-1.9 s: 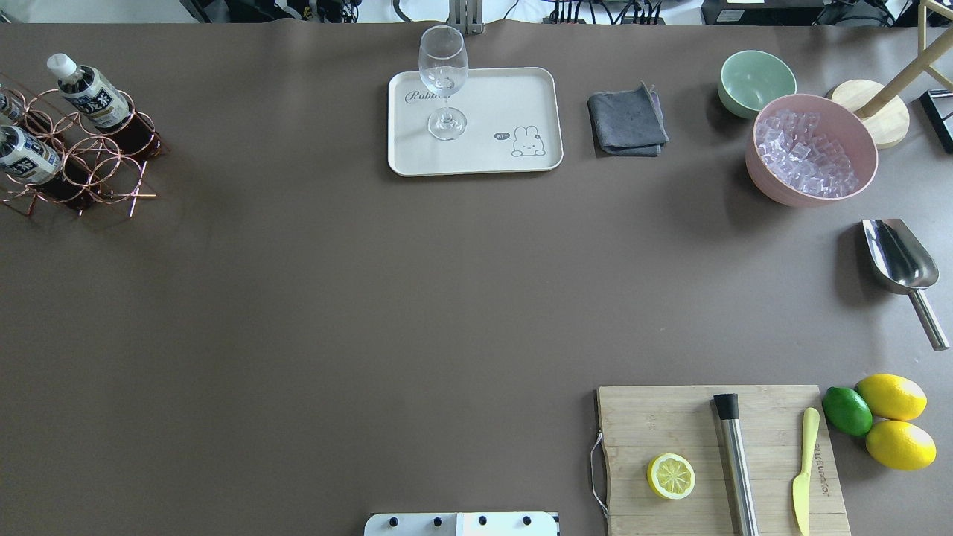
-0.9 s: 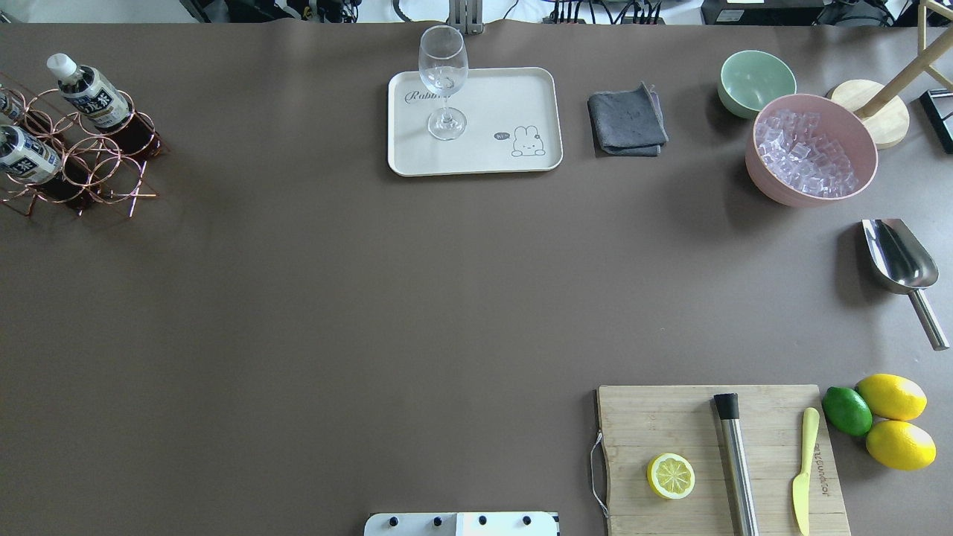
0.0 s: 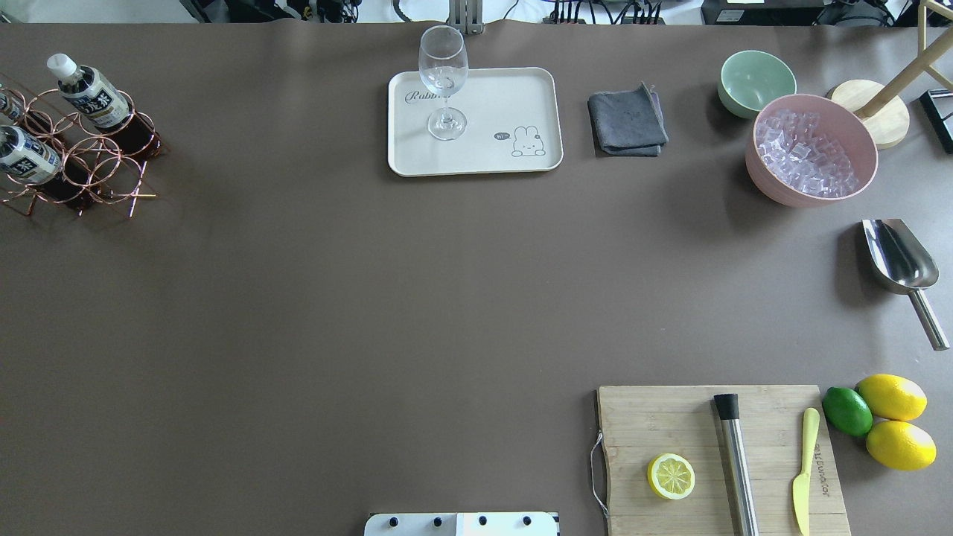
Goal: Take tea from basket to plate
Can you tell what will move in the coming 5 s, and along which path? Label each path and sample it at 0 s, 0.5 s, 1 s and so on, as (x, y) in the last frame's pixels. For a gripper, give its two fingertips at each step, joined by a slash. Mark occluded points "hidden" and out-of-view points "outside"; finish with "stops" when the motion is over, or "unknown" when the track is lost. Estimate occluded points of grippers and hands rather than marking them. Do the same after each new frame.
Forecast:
copper wire basket: (66, 146) (66, 146) (66, 146) (66, 158) (74, 157) (102, 152) (178, 170) (277, 189) (390, 231) (428, 251) (451, 264)
tea bottle with white cap: (107, 110) (107, 110) (107, 110) (110, 120) (123, 116) (157, 110) (240, 131) (336, 149) (446, 189) (485, 209) (506, 222)
tea bottle with white cap: (39, 165) (39, 165) (39, 165) (39, 176) (50, 172) (85, 163) (171, 184) (274, 206) (390, 247) (428, 268) (450, 282)
tea bottle with white cap: (15, 116) (15, 116) (15, 116) (15, 124) (20, 118) (44, 109) (121, 130) (217, 153) (328, 195) (364, 214) (385, 227)
robot's left gripper: outside outside outside outside outside (21, 28)/(18, 44) (125, 52)/(123, 68) (258, 87)/(258, 103) (374, 133)/(375, 149) (435, 166)/(436, 183) (443, 173)/(444, 191)

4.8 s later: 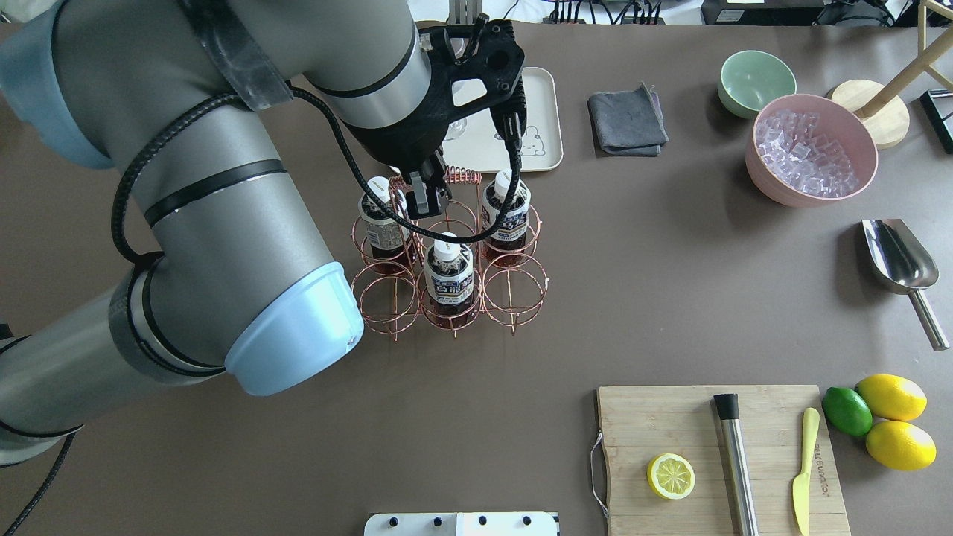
tea bottle with white cap: (506, 220) (506, 225) (505, 225) (501, 218) (497, 220) (495, 226) (496, 221) (495, 227) (490, 215) (487, 222) (487, 222)
robot's right gripper: outside outside outside outside (945, 162)/outside (787, 101)/(845, 79) (671, 105)/(724, 84) (582, 122)/(633, 92) (519, 142)/(570, 107) (502, 162)/(552, 126) (481, 184)/(531, 148)

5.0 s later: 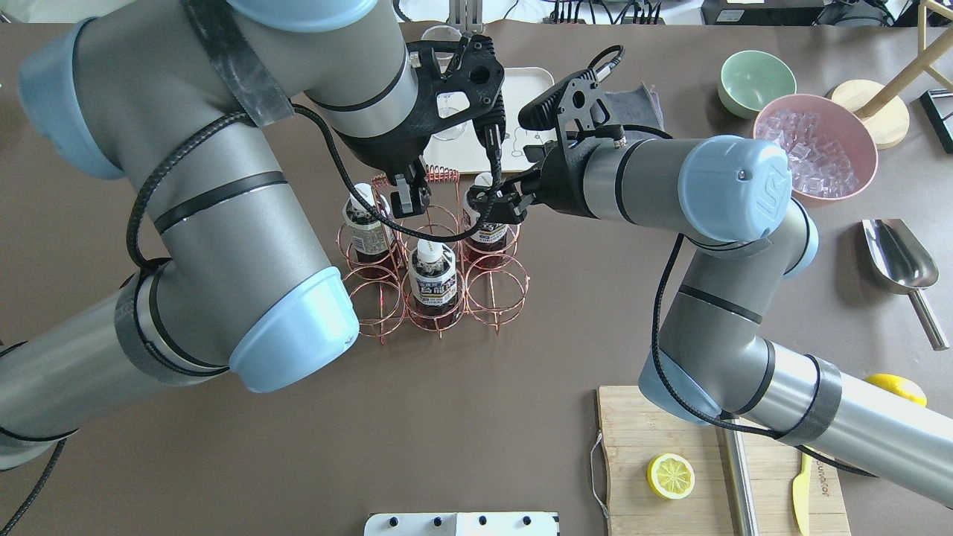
copper wire basket: (435, 262) (435, 262) (435, 262) (435, 262) (436, 263) (436, 262) (437, 260) (440, 257) (444, 254) (420, 231) (369, 188)
tea bottle with white cap: (487, 222) (487, 222) (487, 222) (488, 221) (488, 220) (487, 209) (503, 148) (529, 98) (554, 66) (553, 57) (525, 70)
tea bottle with white cap: (433, 281) (433, 281) (433, 281) (433, 281) (434, 281) (436, 281) (437, 281) (440, 279) (442, 275) (417, 251) (365, 208)
tea bottle with white cap: (368, 231) (368, 231) (368, 231) (368, 231) (368, 232) (368, 232) (369, 233) (373, 231) (378, 226) (356, 202) (307, 159)
robot's left gripper: (425, 171)/(427, 188) (425, 171)/(426, 188) (425, 171)/(427, 188) (426, 171)/(427, 188) (426, 170)/(427, 188) (426, 171)/(427, 188) (425, 171)/(427, 188) (425, 170)/(427, 187) (423, 166)/(425, 183) (400, 141)/(402, 159) (336, 92)/(338, 111)
robot's right gripper: (480, 186)/(530, 149) (477, 193)/(524, 157) (472, 197)/(516, 165) (477, 196)/(511, 171) (485, 188)/(502, 175) (479, 166)/(497, 153) (486, 97)/(508, 84) (522, 32)/(545, 21) outside outside (539, 23)/(557, 15)

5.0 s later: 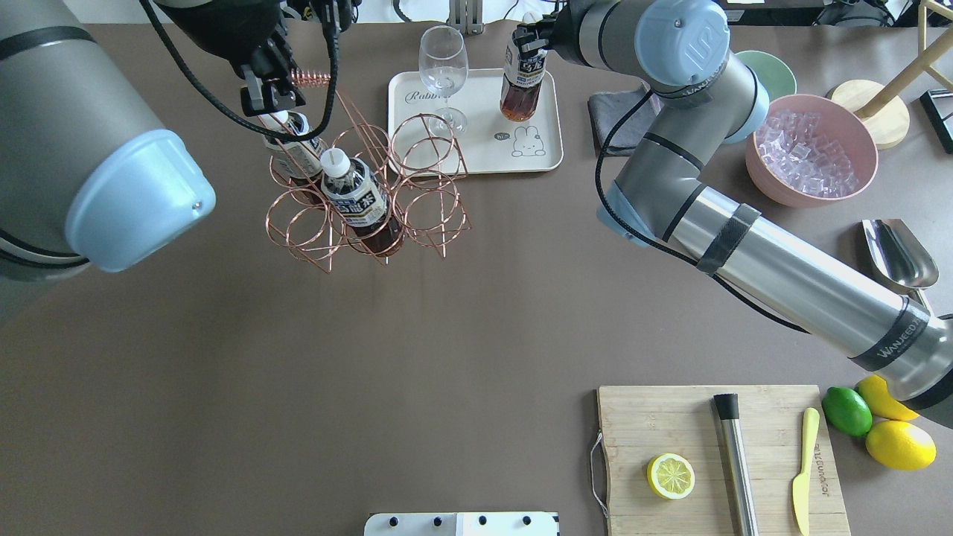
copper wire basket: (365, 185) (247, 165) (135, 148) (85, 140) (71, 125) (64, 138) (64, 137) (64, 136) (66, 138) stops
tea bottle with white cap: (360, 204) (240, 182) (123, 163) (64, 154) (49, 140) (38, 150) (37, 149) (38, 148) (41, 150) stops
tea bottle with white cap: (302, 155) (183, 130) (67, 110) (20, 105) (9, 97) (6, 110) stops
robot's left gripper: (328, 89)/(330, 108) (212, 47)/(212, 65) (82, 32)/(81, 49) outside outside outside outside outside outside outside outside
robot's right gripper: (536, 24)/(555, 17) (523, 36)/(541, 29) (524, 38)/(542, 30) (525, 40)/(544, 32) (514, 49)/(556, 31) (509, 46)/(561, 24) (560, 24)/(620, 2) (694, 54)/(766, 38) (916, 136)/outside outside outside

